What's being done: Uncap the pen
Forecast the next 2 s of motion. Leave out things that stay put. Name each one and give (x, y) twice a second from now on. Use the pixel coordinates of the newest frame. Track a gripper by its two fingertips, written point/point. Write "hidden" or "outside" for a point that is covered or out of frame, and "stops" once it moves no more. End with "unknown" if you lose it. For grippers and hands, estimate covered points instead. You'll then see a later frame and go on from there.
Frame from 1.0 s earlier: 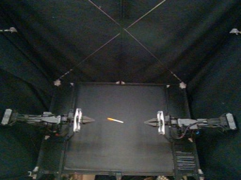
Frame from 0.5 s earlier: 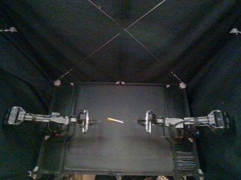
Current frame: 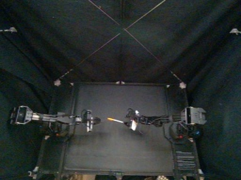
left gripper: (101, 120)/(101, 121) (101, 120)/(101, 121) (103, 120)/(103, 121) (109, 119)/(108, 124) (112, 120)/(111, 125)
right gripper: (125, 121)/(124, 124) (120, 119)/(119, 126) (119, 120)/(119, 122) (121, 121)/(120, 123) (121, 122)/(121, 124)

